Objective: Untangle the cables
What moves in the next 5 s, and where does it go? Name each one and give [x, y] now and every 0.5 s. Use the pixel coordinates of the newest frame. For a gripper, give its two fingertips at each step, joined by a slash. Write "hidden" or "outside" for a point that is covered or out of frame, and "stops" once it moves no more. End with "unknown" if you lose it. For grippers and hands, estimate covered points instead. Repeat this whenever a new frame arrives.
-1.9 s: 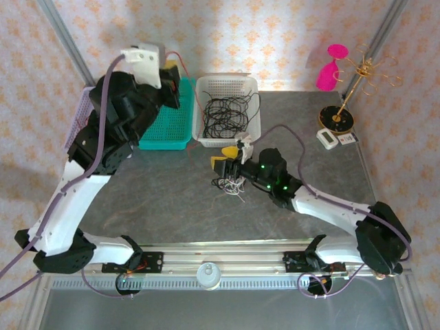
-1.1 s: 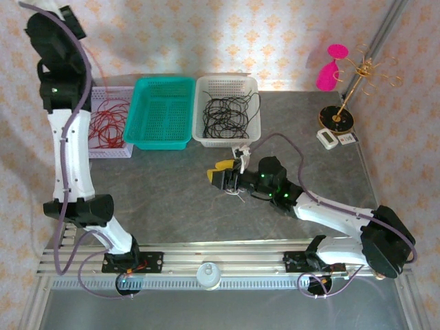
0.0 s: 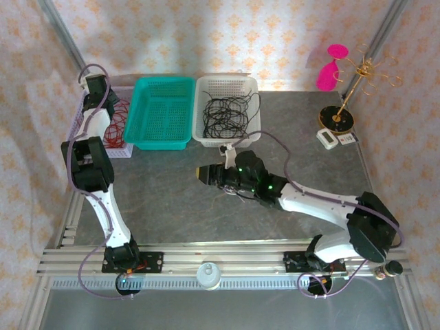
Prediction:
short white cable: [232, 184] [232, 184] [232, 184] [232, 184] [232, 184] [232, 184] [231, 184] [231, 184] [218, 171] [216, 169] [211, 167]
curly white cable: [232, 186] [232, 186] [232, 186] [232, 186] [232, 186] [232, 186] [232, 186] [231, 186] [219, 174] [217, 174] [211, 170]
black cable: [221, 183] [221, 183] [221, 183] [221, 183] [221, 183] [221, 183] [221, 182] [220, 182] [215, 174] [215, 181] [214, 173]
robot's left gripper: [100, 97]/[100, 97] [99, 117]/[108, 110] [98, 116]/[111, 105] [142, 131]/[156, 124] [188, 156]/[203, 156] [190, 187]/[202, 188] [190, 193]/[202, 193] [187, 187]/[199, 187] [195, 185]/[206, 186] [207, 157]/[216, 164] [216, 166]/[220, 170]
robot's right gripper: [198, 170]/[207, 168] [198, 164]/[209, 163] [207, 157]/[219, 159] [206, 147]/[219, 148] [214, 151]/[227, 153] [232, 170]/[245, 172] [218, 173]/[230, 170] [218, 167]/[223, 165] [216, 153]/[217, 152] [208, 139]/[208, 138] [200, 150]/[200, 150]

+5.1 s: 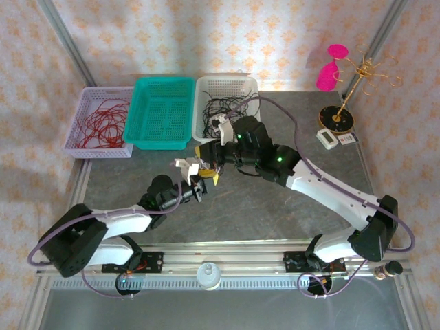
short white cable: [209, 166] [203, 162] [205, 167] [209, 166] [212, 161] [216, 162] [218, 159] [217, 155] [212, 153] [218, 140] [225, 150]
curly white cable: [210, 168] [205, 169] [206, 174] [210, 171] [213, 167] [219, 171] [221, 170] [220, 168] [218, 170] [221, 162] [230, 173]
black cable: [214, 171] [209, 173] [205, 172] [210, 171] [216, 170] [221, 179] [226, 180] [225, 176] [220, 176] [216, 167] [223, 177]
robot's left gripper: [215, 172]/[218, 175] [207, 180]/[207, 180] [195, 174]/[202, 181] [204, 160]/[215, 168] [218, 152]/[222, 155] [213, 169]/[214, 170] [208, 171]/[217, 176] [208, 157]/[225, 169] [215, 156]/[231, 163] [209, 162]/[222, 166] [209, 168]/[220, 174]
robot's right gripper: [197, 150]/[198, 149] [195, 136]/[196, 136] [204, 135]/[205, 135] [207, 146]/[207, 146] [207, 143]/[207, 143] [204, 127]/[205, 127] [213, 101]/[214, 101] [211, 117]/[212, 117] [209, 110]/[210, 110] [219, 74]/[219, 75] [214, 86]/[215, 86]

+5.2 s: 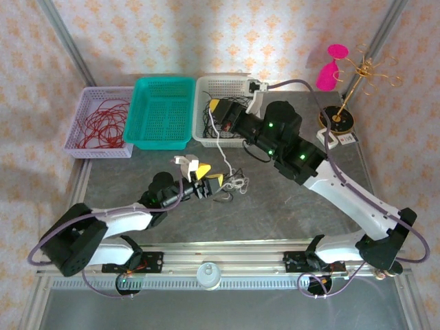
short white cable: [226, 161] [211, 157] [207, 150] [206, 140] [212, 122] [220, 112] [231, 119] [228, 131] [224, 142] [217, 150] [210, 155]
curly white cable: [235, 184] [214, 190] [213, 186] [210, 184] [204, 189] [198, 188] [200, 175] [219, 176] [223, 181] stops
black cable: [229, 187] [212, 195] [213, 193] [212, 192] [207, 194] [196, 186] [197, 176] [215, 182] [218, 187] stops
robot's left gripper: [210, 166]/[222, 175] [219, 160]/[230, 169] [218, 163]/[224, 165] [207, 165]/[211, 166] [196, 180]/[203, 182] [191, 183]/[202, 185] [199, 167]/[215, 176] [208, 143]/[226, 155] [189, 178]/[210, 184] [212, 133]/[231, 147] [227, 130]/[227, 130]
robot's right gripper: [212, 102]/[213, 103] [215, 100]/[216, 100] [213, 97]/[214, 97] [216, 84]/[216, 84] [233, 46]/[233, 46] [253, 13]/[253, 13] [240, 28]/[240, 28] [213, 65]/[213, 65] [221, 75]/[221, 75] [212, 102]/[212, 102] [204, 112]/[204, 112]

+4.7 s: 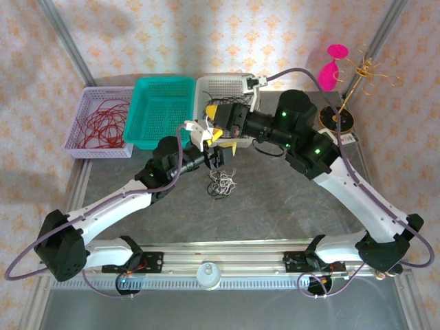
short white cable: [212, 153] [208, 156] [200, 140] [193, 126] [185, 111] [186, 98] [174, 89] [181, 93] [167, 80] [171, 109] [171, 123]
curly white cable: [223, 183] [223, 183] [223, 183] [203, 196] [187, 197] [189, 175] [190, 166] stops
black cable: [217, 188] [217, 188] [217, 188] [199, 202] [183, 204] [185, 181] [186, 172] stops
robot's left gripper: [221, 131]/[234, 142] [222, 127]/[222, 127] [206, 111]/[207, 111] [200, 89]/[201, 89] [192, 73]/[193, 73] [193, 70]/[194, 70] [158, 14]/[158, 14] [173, 21]/[173, 21] outside [164, 71]/[165, 71] [155, 110]/[171, 104]
robot's right gripper: [208, 110]/[208, 110] [207, 107]/[211, 107] [248, 121]/[258, 121] [202, 178]/[209, 168] [196, 184]/[202, 174] [182, 171]/[185, 169] [199, 189]/[199, 189] [211, 181]/[214, 180] [221, 181]/[224, 180] stops

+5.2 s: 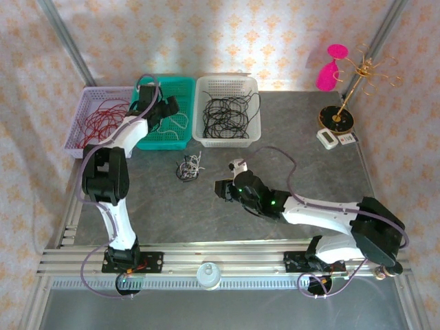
curly white cable: [190, 166] [190, 166] [190, 166] [191, 167] [194, 174] [205, 191] [212, 199] stops
black cable: [186, 172] [186, 172] [186, 172] [185, 172] [188, 178] [198, 196] [203, 205] [203, 205] [203, 205] [203, 205] [202, 201]
robot's left gripper: [150, 111]/[171, 103] [135, 106]/[158, 98] [129, 138]/[151, 130] [147, 168]/[165, 164] [147, 170]/[165, 165] [160, 180]/[175, 176] [189, 191]/[199, 190] [200, 192]/[211, 191] [201, 195]/[211, 194] [204, 196]/[209, 196] [203, 191]/[203, 191]
robot's right gripper: [216, 183]/[223, 182] [213, 182]/[220, 181] [205, 181]/[211, 179] [188, 170]/[196, 167] [192, 171]/[193, 170] [211, 194]/[215, 193] [227, 195]/[230, 194] [229, 200]/[232, 199] [227, 200]/[231, 199] [228, 200]/[232, 200] [217, 201]/[223, 200]

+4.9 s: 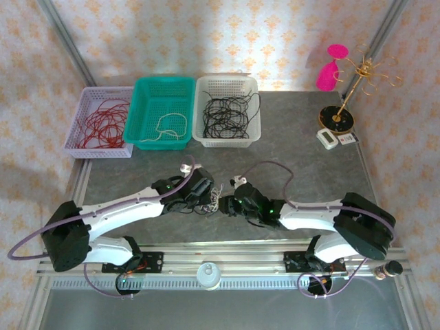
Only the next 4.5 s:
curly white cable: [212, 199] [207, 187] [213, 179] [209, 183] [206, 186] [209, 188] [212, 189] stops
black cable: [202, 204] [200, 186] [201, 170] [208, 170] [214, 171] [217, 172] [221, 173] [223, 172] [220, 166] [221, 165]
robot's left gripper: [205, 193]/[205, 193] [204, 174]/[204, 174] [198, 159]/[198, 159] [207, 162]/[207, 162] [209, 156]/[209, 156] [204, 136]/[204, 136] [211, 143]/[211, 143] [215, 152]/[215, 152] [210, 165]/[210, 165] [212, 177]/[212, 177]
robot's right gripper: [220, 201]/[225, 200] [209, 199]/[213, 199] [223, 195]/[232, 194] [213, 175]/[227, 171] [217, 185]/[227, 185] [226, 187]/[238, 187] [232, 161]/[247, 156] [222, 144]/[229, 142] [240, 132]/[242, 131] [252, 114]/[255, 112]

